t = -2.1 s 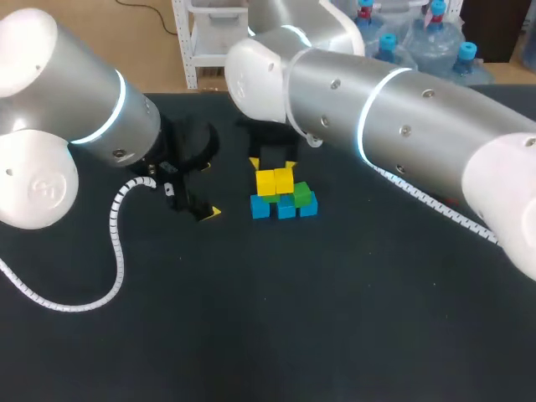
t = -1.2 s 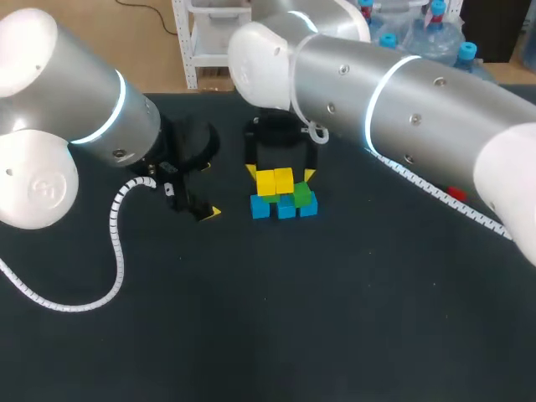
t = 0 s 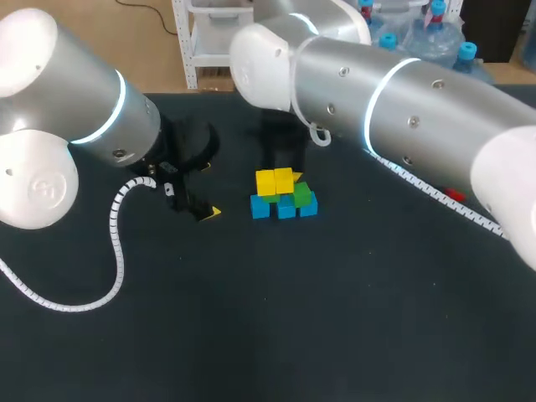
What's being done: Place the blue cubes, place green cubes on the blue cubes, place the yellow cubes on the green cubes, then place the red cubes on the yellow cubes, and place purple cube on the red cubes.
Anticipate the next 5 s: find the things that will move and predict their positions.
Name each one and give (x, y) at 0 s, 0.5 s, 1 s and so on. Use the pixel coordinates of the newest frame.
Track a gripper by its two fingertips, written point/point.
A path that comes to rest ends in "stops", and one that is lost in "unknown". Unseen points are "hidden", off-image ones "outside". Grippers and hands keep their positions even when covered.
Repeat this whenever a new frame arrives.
yellow cube: hidden (301, 161) (319, 161) (334, 187) (339, 207) (341, 211) stops
robot's right gripper: (288, 183)/(273, 182) (301, 169)/(286, 165) (330, 157)/(318, 150) (346, 189)/(340, 182) (350, 216)/(343, 204) (347, 196)/(333, 173) (325, 193)/(323, 189) (317, 198)/(317, 198) (319, 196)/(319, 196) (313, 198)/(313, 198) (331, 193)/(330, 192)

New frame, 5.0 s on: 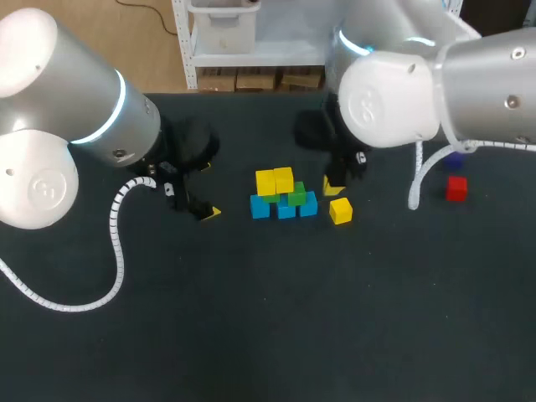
yellow cube: (341, 211) (341, 211) (341, 211) (341, 211) (341, 211) (341, 211) (341, 210) (335, 198) (328, 182) (319, 180) (315, 184)
robot's right gripper: (331, 193)/(330, 192) (348, 203)/(347, 195) (357, 223)/(344, 190) (358, 218)/(339, 186) (347, 223)/(330, 191) (352, 222)/(335, 190) (346, 221)/(338, 204) (341, 205)/(336, 194) (333, 183)/(329, 170) (323, 188)/(321, 174) (316, 196)/(314, 181)

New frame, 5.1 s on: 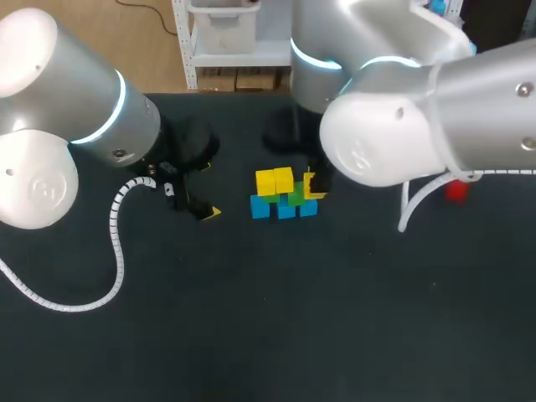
yellow cube: (314, 185) (314, 183) (310, 182) (306, 182) (306, 182) (306, 178) (305, 177) stops
robot's right gripper: (317, 195)/(316, 180) (318, 193)/(316, 179) (312, 191)/(310, 177) (310, 191)/(308, 177) (310, 191)/(307, 178) (310, 187)/(308, 174) (308, 186)/(306, 173) stops

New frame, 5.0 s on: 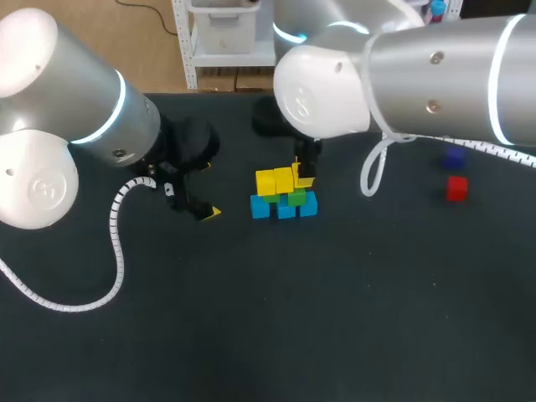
robot's right gripper: (306, 183)/(303, 171) (304, 184)/(302, 172) (303, 186)/(301, 174) (303, 187)/(300, 172) (305, 190)/(302, 159) (321, 171)/(319, 134) (356, 158)/(355, 119) (362, 153)/(363, 112) (385, 153)/(386, 115) (392, 156)/(392, 118) (392, 155)/(391, 117)

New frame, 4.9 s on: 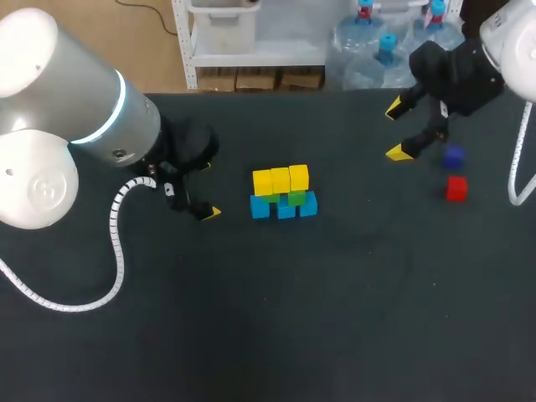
robot's left gripper: (205, 168)/(213, 211) (156, 152)/(171, 194) (152, 149)/(168, 189) (133, 133)/(143, 171) (126, 135)/(133, 168) (132, 137)/(139, 169) (131, 141)/(138, 172) (134, 143)/(141, 173) (135, 154)/(138, 165) (136, 157)/(139, 170) (136, 149)/(142, 177)

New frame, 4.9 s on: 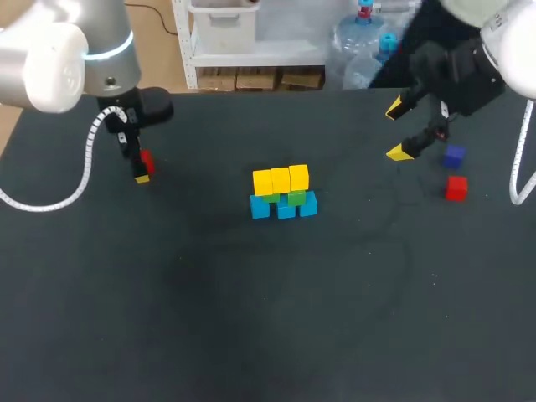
red cube: (144, 162) (148, 159) (172, 150) (215, 154) (239, 153) (236, 152) (245, 151) (278, 147) (290, 155) (282, 164) (279, 164)
robot's left gripper: (136, 148)/(142, 178) (138, 156)/(140, 167) (166, 143)/(169, 155) (206, 147)/(210, 162) (233, 143)/(237, 159) (228, 144)/(231, 160) (244, 139)/(246, 156) (281, 133)/(281, 148) (289, 145)/(291, 160) (276, 158)/(279, 173) (269, 156)/(272, 170)

